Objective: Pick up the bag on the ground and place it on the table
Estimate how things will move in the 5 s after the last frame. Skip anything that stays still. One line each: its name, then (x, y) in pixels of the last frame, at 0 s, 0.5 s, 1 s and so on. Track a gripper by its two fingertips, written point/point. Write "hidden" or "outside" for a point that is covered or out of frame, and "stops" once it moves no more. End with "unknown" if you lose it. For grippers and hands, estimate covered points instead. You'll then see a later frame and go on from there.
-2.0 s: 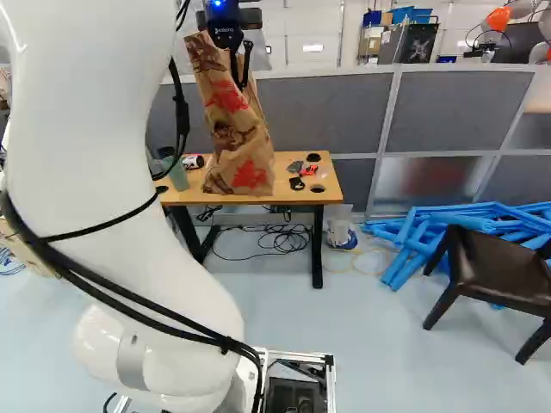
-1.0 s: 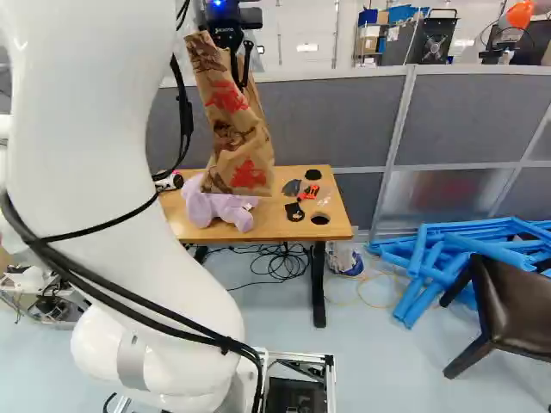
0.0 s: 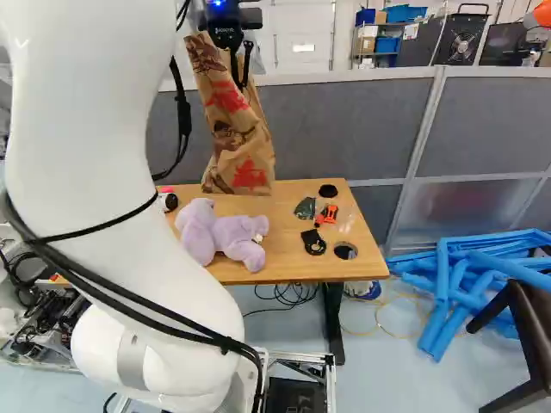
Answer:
brown paper bag: (235, 123) (235, 123) (235, 123) (235, 123) (236, 123) (238, 122) (244, 121) (246, 118) (246, 115) (245, 114) (241, 114)

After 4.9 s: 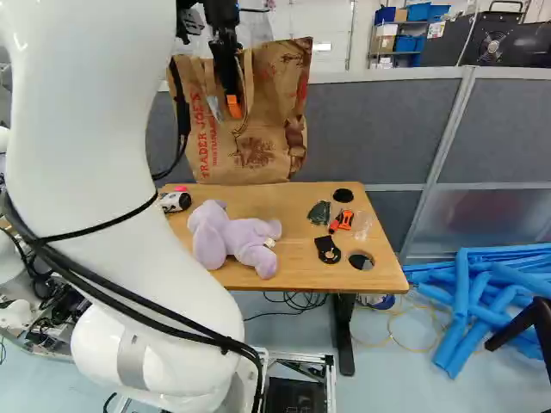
brown paper bag: (241, 114) (242, 114) (246, 118) (250, 125) (251, 135) (251, 144) (252, 152) (252, 160) (253, 166) (254, 173) (255, 176)
black gripper with orange fingertips: (237, 118)/(238, 114) (238, 118)/(239, 114) (242, 120)/(244, 116) (246, 126)/(247, 123) (246, 134)/(248, 132) (246, 143)/(248, 141) (247, 151)/(248, 148) (247, 158)/(249, 155) (247, 162)/(250, 155) (244, 161)/(252, 144) (240, 151)/(251, 139)

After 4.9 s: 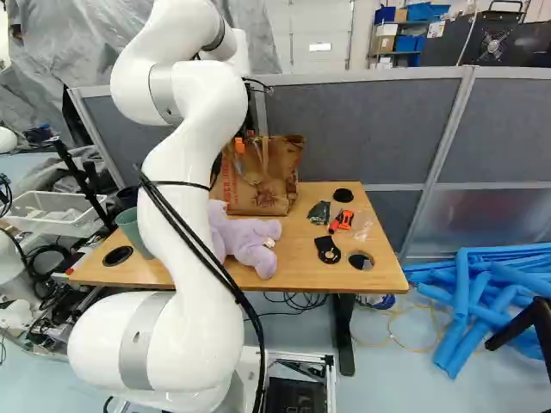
brown paper bag: (255, 176) (255, 176) (255, 176) (255, 176) (255, 176) (255, 176) (259, 168) (264, 159) (269, 151) (272, 145) (275, 141)
black gripper with orange fingertips: (240, 153)/(251, 140) (239, 144)/(250, 133) (238, 135)/(249, 125) (237, 125)/(247, 113) (235, 114)/(245, 102) stops

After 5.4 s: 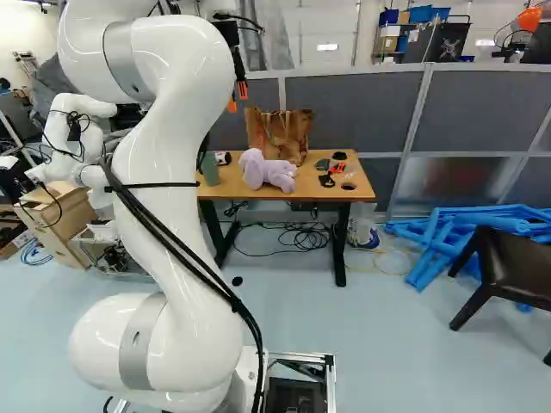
black gripper with orange fingertips: (233, 113)/(244, 100) (234, 115)/(247, 101) (235, 119)/(250, 104) (237, 128)/(254, 109) (239, 137)/(261, 116) (240, 148)/(265, 126) (241, 160)/(264, 138) (239, 169)/(263, 148) (233, 178)/(256, 158) (226, 186)/(245, 168) (221, 192)/(236, 176)

